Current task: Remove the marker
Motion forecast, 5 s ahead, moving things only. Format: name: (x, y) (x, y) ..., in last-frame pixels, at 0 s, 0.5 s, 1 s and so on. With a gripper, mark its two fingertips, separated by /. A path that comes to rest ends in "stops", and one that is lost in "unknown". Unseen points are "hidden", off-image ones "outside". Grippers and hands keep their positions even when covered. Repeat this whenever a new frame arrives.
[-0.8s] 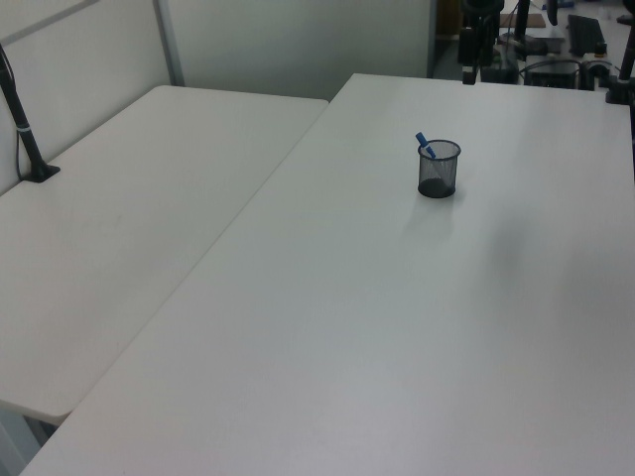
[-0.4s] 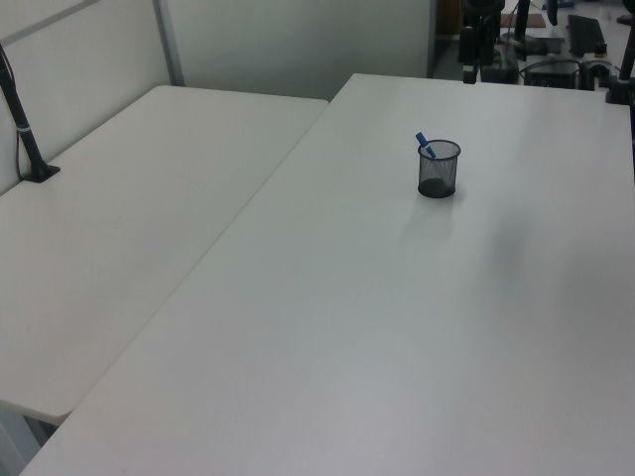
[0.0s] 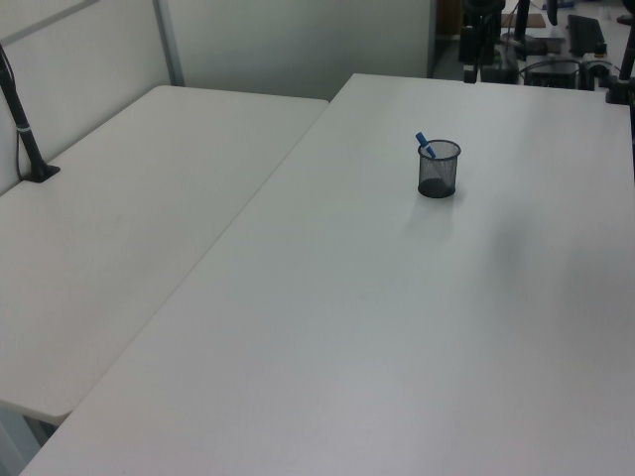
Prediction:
blue and white marker: (433, 159) (433, 159) (433, 159) (433, 159) (433, 159) (433, 159) (433, 159) (434, 158) (433, 154) (426, 115) (432, 105)
gripper: (486, 65)/(471, 82) (487, 65)/(471, 82) (487, 64)/(471, 81) (484, 66)/(469, 83) (466, 76)/(452, 94) (450, 100)/(437, 119) (437, 125)/(425, 142) (426, 137)/(420, 146) (422, 138)/(419, 142) (412, 90)/(408, 93) (423, 67)/(419, 69)

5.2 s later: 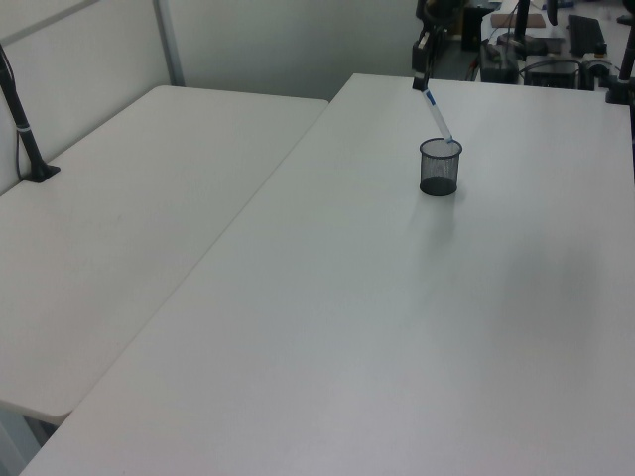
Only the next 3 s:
blue and white marker: (437, 112) (429, 166) (431, 219) (439, 250) (437, 258) stops
gripper: (421, 86)/(418, 88) (409, 138)/(407, 142) (408, 203)/(406, 208) (412, 237)/(410, 243) (407, 243)/(403, 253) (404, 176)/(392, 199) (452, 84)/(437, 102)

